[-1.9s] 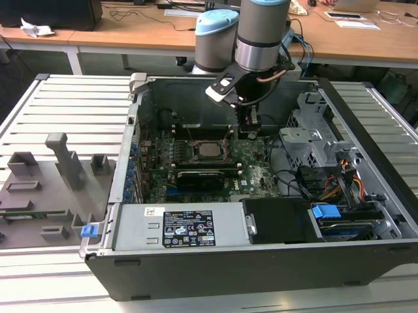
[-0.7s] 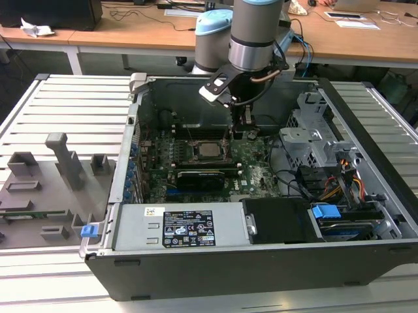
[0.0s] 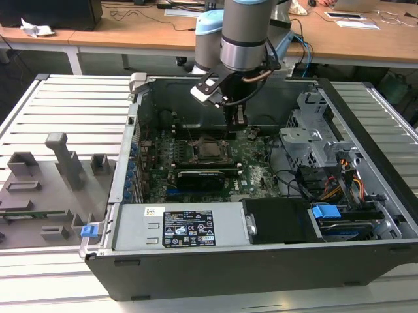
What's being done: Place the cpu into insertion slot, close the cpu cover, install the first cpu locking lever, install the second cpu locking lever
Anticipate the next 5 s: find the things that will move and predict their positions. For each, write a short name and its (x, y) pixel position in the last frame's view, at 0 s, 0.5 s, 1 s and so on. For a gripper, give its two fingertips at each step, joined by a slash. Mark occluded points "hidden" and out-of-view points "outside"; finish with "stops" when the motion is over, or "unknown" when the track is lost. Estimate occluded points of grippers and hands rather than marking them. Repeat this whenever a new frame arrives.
gripper: (231, 139)/(231, 139) (227, 140)/(227, 139) (223, 140)/(223, 140) (217, 141)/(217, 141) (214, 142)/(213, 141) stops

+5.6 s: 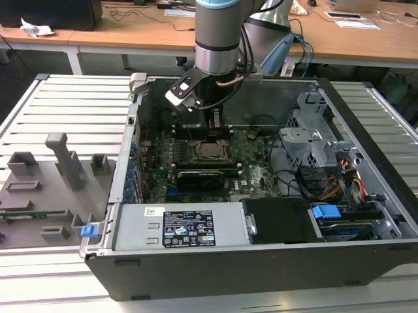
gripper: (211, 142)/(211, 142) (211, 139)/(211, 139) (212, 137)/(212, 137) (212, 134)/(212, 134) stops

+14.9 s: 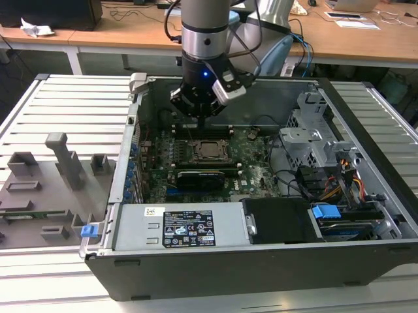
gripper: (201, 130)/(201, 130) (198, 130)/(197, 130) (194, 130)/(194, 130) (188, 131)/(187, 131) (186, 131)/(185, 131) (183, 131)/(183, 131) (180, 131)/(180, 131) (179, 130)/(179, 130) (179, 127)/(179, 127) stops

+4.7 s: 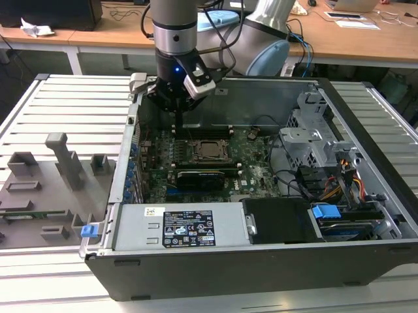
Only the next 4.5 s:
thin metal CPU locking lever: (189, 133) (191, 133) (192, 132) (194, 132) (199, 133) (203, 134) stops
gripper: (179, 125)/(179, 125) (181, 125)/(181, 125) (185, 125)/(185, 125) (190, 125)/(190, 125) (191, 126)/(190, 126) (197, 127)/(197, 127) (201, 127)/(201, 127) (203, 129)/(202, 129) stops

